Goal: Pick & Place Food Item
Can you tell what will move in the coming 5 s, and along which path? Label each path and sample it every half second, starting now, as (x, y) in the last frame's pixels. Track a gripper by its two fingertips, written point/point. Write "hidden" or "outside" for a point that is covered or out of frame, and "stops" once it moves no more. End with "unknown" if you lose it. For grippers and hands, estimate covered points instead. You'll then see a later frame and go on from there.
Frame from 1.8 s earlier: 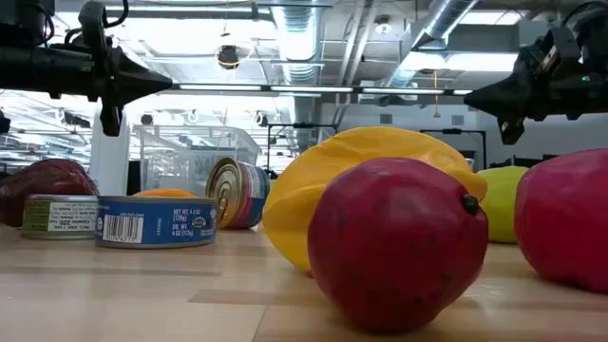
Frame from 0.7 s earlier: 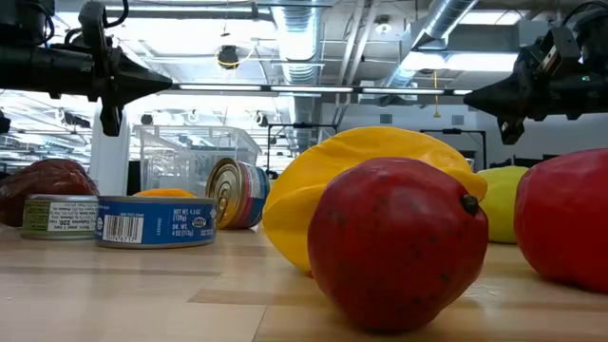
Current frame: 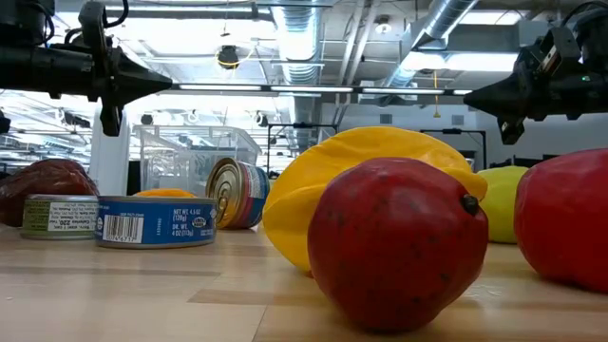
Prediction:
robot's left gripper: (173, 86)/(173, 86) (173, 86)/(173, 86) (173, 86)/(173, 86) (173, 81)/(173, 81) (171, 44)/(171, 44) (236, 10)/(236, 10) (267, 31)/(259, 8) (278, 100)/(255, 79) (270, 148)/(242, 135) (256, 170)/(224, 161) (255, 175)/(225, 170)

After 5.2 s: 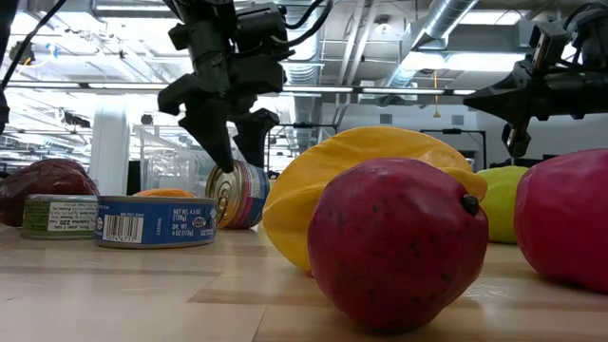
gold-lidded pull-tab can: (237, 194) (236, 194) (296, 123) (328, 83) (327, 86) (326, 89) (322, 73) (319, 58) (319, 50) (324, 43) (326, 55)
robot's left gripper: (256, 174)/(229, 170) (250, 178)/(232, 175) (304, 111)/(300, 100) (317, 80)/(323, 71) (300, 78)/(307, 69) (311, 130)/(319, 123) (314, 71)/(319, 57) (311, 58)/(315, 44) (313, 50)/(316, 35) (320, 41)/(322, 26) (310, 49)/(315, 32)
robot's right gripper: (462, 104)/(462, 105) (462, 104)/(462, 105) (462, 104)/(462, 105) (462, 104)/(462, 105) (462, 104)/(462, 105) (462, 102)/(462, 104) (418, 47)/(419, 56) (341, 26)/(343, 50) (331, 37)/(333, 58) (332, 31)/(332, 49) (337, 42)/(338, 57)

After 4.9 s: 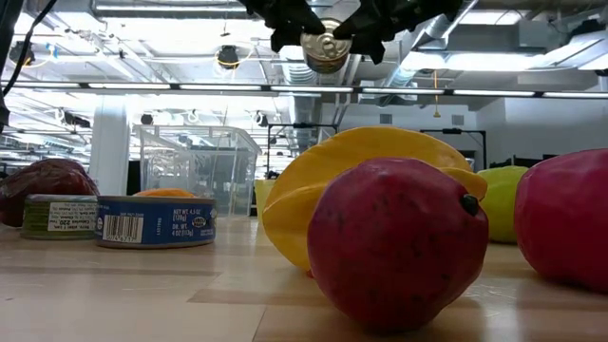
gold-lidded pull-tab can: (326, 46) (327, 91) hidden hidden hidden hidden (283, 176) (287, 177) hidden hidden hidden
robot's left gripper: (316, 50)/(320, 36) (272, 23)/(281, 4) outside stops
robot's right gripper: (335, 39)/(336, 53) (328, 87)/(334, 100) (304, 149)/(313, 161) (301, 169)/(308, 178) (299, 178)/(305, 186) (298, 181)/(303, 188) (289, 164)/(293, 176) (296, 171)/(300, 183) (301, 179)/(306, 190) (302, 184)/(311, 196) (300, 171)/(311, 180)

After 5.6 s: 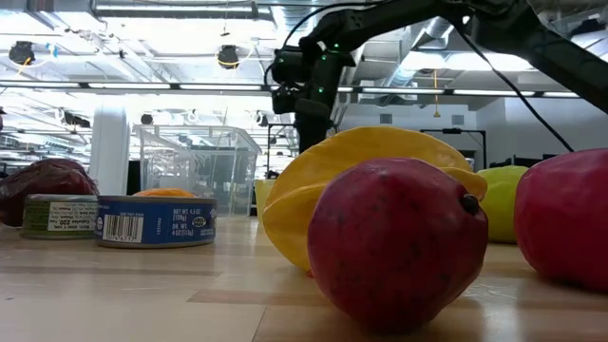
robot's left gripper: outside outside outside outside outside outside outside outside outside (202, 108)/(177, 66) (212, 202)/(183, 182)
robot's right gripper: (302, 167)/(302, 167) (301, 188)/(301, 188) (304, 200)/(304, 200) (308, 193)/(308, 193) (317, 194)/(317, 194) (313, 199)/(313, 199) (332, 201)/(332, 201) (331, 146)/(331, 146) (361, 39)/(366, 44) outside/(398, 7) outside

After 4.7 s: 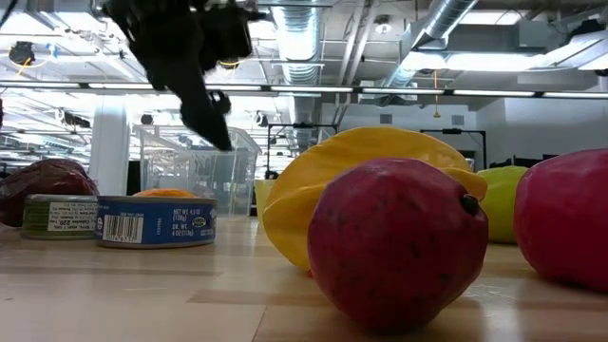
blue tuna can: (156, 222) (166, 222) (175, 222) (185, 222) (266, 203) (282, 206) (283, 219) (283, 219) (283, 219) (282, 217) (257, 203)
robot's left gripper: (225, 151)/(206, 115) (210, 213)/(183, 197) (177, 216)/(174, 215) (215, 204)/(215, 204) (281, 165)/(281, 165) (290, 158)/(290, 158) (278, 153)/(278, 153) (246, 179)/(253, 176) (252, 193)/(253, 192) (241, 210)/(241, 210) (220, 226)/(220, 226)
robot's right gripper: outside outside outside outside outside (416, 4)/(413, 28) (408, 95)/(401, 121) (402, 95)/(395, 121) (400, 96)/(394, 122) (395, 96)/(390, 122) (391, 93)/(387, 120)

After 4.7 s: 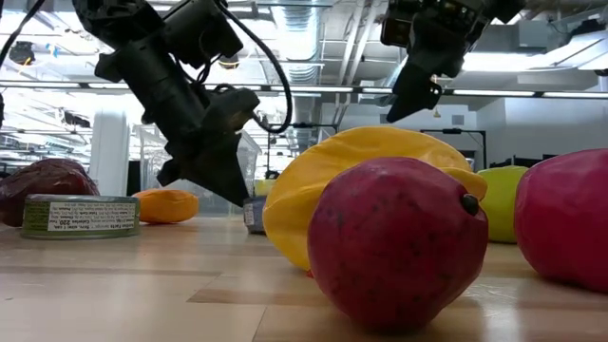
blue tuna can: (281, 216) (241, 194) (256, 194) (265, 194) (271, 194) (278, 194) (280, 195) (280, 195) (289, 168) (299, 141) (308, 114)
orange oval fruit: (163, 206) (144, 205) stops
robot's left gripper: (231, 218)/(231, 218) (222, 225)/(222, 225) (242, 212)/(242, 212) (245, 210)/(245, 210) (246, 209)/(246, 209) (251, 205)/(251, 205) (260, 198)/(260, 198) (274, 185)/(274, 185) (276, 183)/(276, 183) (272, 153)/(272, 153) (247, 68)/(247, 68)
robot's right gripper: (394, 95)/(389, 121) (386, 88)/(381, 115) (374, 83)/(371, 109) (317, 124)/(319, 148) (305, 155)/(311, 173) (297, 173)/(305, 189) (287, 172)/(300, 188) (284, 173)/(301, 189) (291, 180)/(299, 187) (299, 175)/(306, 183) (321, 100)/(327, 112)

